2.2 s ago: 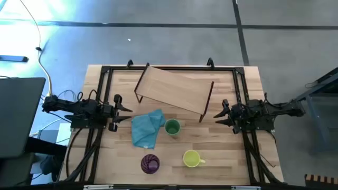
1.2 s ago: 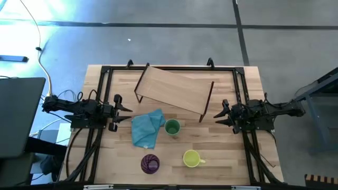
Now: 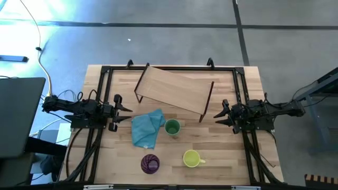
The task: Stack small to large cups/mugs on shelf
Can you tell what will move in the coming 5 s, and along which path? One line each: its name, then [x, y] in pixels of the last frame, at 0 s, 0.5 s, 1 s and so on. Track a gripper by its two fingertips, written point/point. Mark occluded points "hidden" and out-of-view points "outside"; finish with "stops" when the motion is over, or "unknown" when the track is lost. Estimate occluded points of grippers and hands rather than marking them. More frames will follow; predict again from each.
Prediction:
robot's left gripper: [132, 112]/[132, 117] [132, 112]/[132, 117] [132, 111]/[131, 116] [128, 106]/[127, 111] [128, 110]/[126, 115] [128, 117]/[126, 122] [128, 123]/[125, 127] [129, 121]/[126, 126] [132, 126]/[129, 131] stops
robot's right gripper: [215, 122]/[213, 118] [215, 121]/[214, 117] [216, 119]/[214, 115] [228, 112]/[226, 108] [215, 114]/[213, 109] [187, 120]/[185, 115] [177, 130]/[177, 125] [181, 141]/[180, 135] [167, 146]/[166, 141] [161, 158]/[160, 153] [155, 157]/[154, 153]

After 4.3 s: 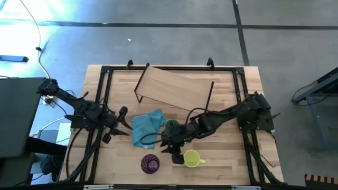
purple translucent tumbler: [150, 164] [150, 164] [150, 164] [150, 164] [150, 164] [151, 163] [151, 161] [150, 157] [149, 153] [145, 150] [146, 150]
robot's right gripper: [162, 153]/[161, 148] [156, 158]/[156, 153] [152, 156]/[151, 152] [150, 158]/[149, 153] [149, 158]/[149, 153] [149, 158]/[149, 153] [149, 154]/[149, 154] [149, 147]/[149, 147] [149, 141]/[149, 141] [146, 139]/[146, 139] [146, 137]/[146, 137]

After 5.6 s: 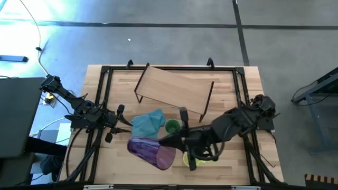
purple translucent tumbler: [152, 153] [147, 130] [165, 99] [195, 110] [212, 119] [199, 85] [201, 82] [202, 79] [203, 79] [202, 82] [201, 85]
robot's right gripper: [160, 142]/[160, 142] [160, 123]/[160, 123] [184, 92]/[184, 92] [224, 93]/[224, 93] [232, 102]/[232, 102] [219, 75]/[219, 75] [212, 65]/[212, 65] [214, 65]/[214, 65] [211, 70]/[211, 70] [207, 72]/[207, 72] [207, 75]/[207, 75]

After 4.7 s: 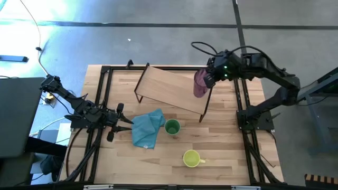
purple translucent tumbler: [202, 83] [200, 87] stops
robot's right gripper: [208, 74]/[208, 74] [206, 77]/[206, 77] [204, 79]/[204, 79] [206, 79]/[206, 79] [204, 77]/[204, 77] [204, 78]/[204, 78] [206, 77]/[206, 77] [204, 77]/[204, 77] [203, 80]/[204, 79] [202, 79]/[204, 77] [202, 77]/[203, 76]

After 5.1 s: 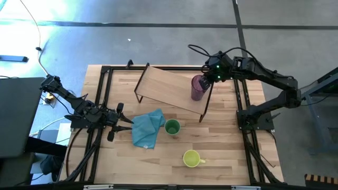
robot's left gripper: [134, 124]/[133, 129] [134, 124]/[133, 129] [134, 124]/[133, 129] [144, 132]/[142, 137] [158, 125]/[157, 130] [168, 115]/[167, 120] [169, 114]/[168, 119] [170, 116]/[169, 120] [172, 116]/[171, 121] [173, 117]/[172, 122] [171, 115]/[171, 119]
robot's right gripper: [202, 77]/[203, 76] [201, 76]/[202, 75] [200, 79]/[202, 76] [204, 117]/[201, 112] [211, 131]/[208, 126] [215, 136]/[212, 129] [217, 132]/[217, 125] [235, 146]/[232, 140] [252, 144]/[247, 140] [239, 130]/[237, 127] [232, 119]/[231, 116]

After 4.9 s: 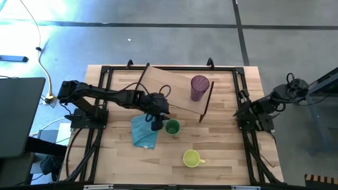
green mug: [172, 128] [172, 128] [172, 128] [172, 128] [172, 128] [169, 128] [167, 127] [167, 124] [166, 121] [165, 108] [168, 90]
robot's left gripper: [171, 114]/[170, 119] [172, 116]/[172, 120] [172, 116]/[172, 120] [172, 118]/[172, 122] [173, 120]/[173, 121] [171, 121]/[171, 122] [170, 119]/[170, 119] [168, 118]/[168, 118] [169, 114]/[169, 114] [168, 99]/[168, 99] [169, 80]/[169, 80]

